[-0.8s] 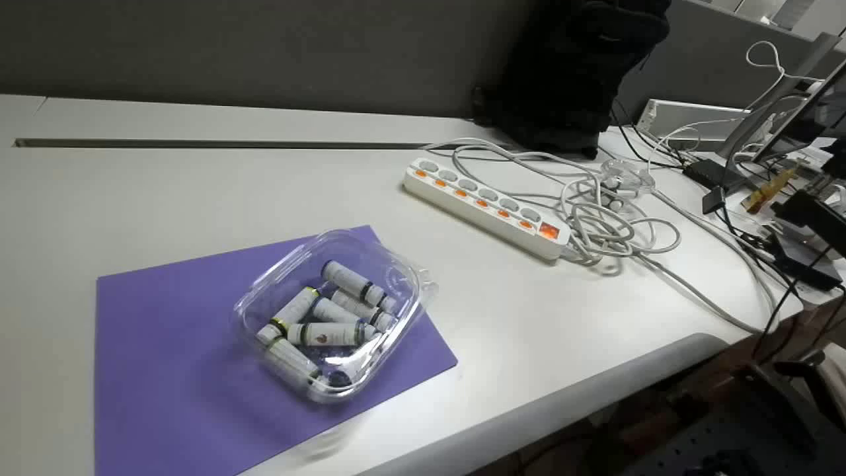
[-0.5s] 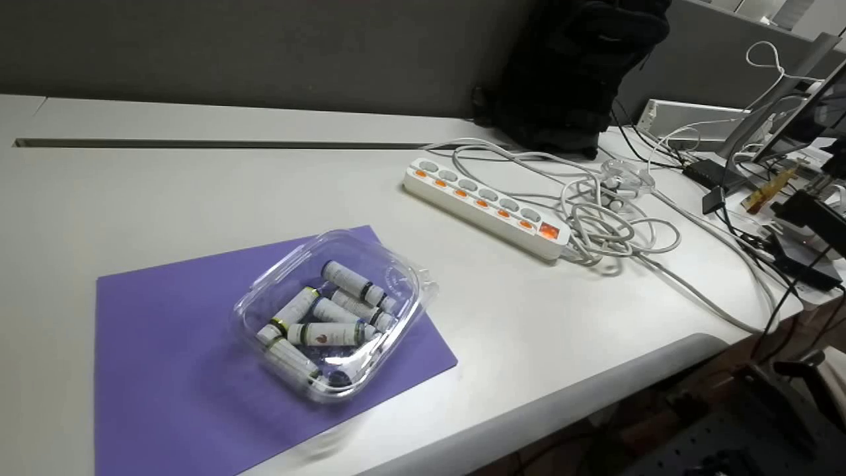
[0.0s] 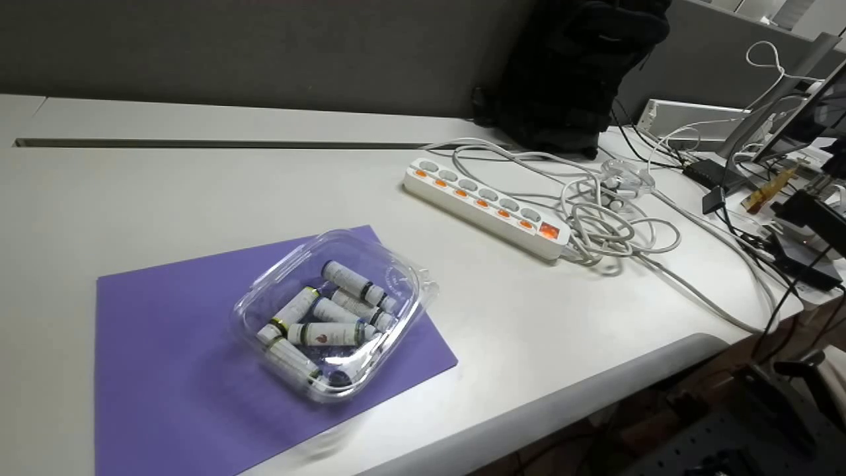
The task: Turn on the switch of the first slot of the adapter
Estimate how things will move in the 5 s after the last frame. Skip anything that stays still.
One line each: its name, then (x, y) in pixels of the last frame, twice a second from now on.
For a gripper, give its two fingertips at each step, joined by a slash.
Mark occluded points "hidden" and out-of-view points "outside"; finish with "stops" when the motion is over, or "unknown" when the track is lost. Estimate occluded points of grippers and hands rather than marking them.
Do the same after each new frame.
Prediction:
black robot gripper: outside outside (535, 11)/(607, 37) (519, 44)/(586, 70) (513, 66)/(575, 87) (507, 110)/(549, 125) (500, 154)/(523, 162) (495, 195)/(499, 198) (497, 206)/(501, 208) (502, 215)/(506, 217) (512, 219)/(516, 221)

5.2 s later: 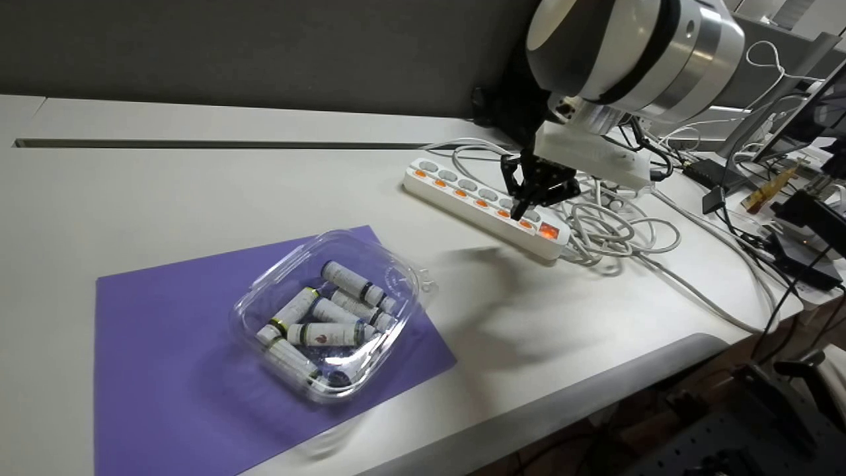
black robot gripper: (513, 217)/(517, 219) (527, 227)/(531, 228) (537, 218)/(541, 221) (534, 216)/(538, 218) (525, 213)/(529, 215) (520, 216)/(524, 219) (521, 218)/(525, 221) (521, 219)/(524, 222) (520, 219)/(524, 222) (517, 217)/(521, 220) (513, 215)/(517, 217)

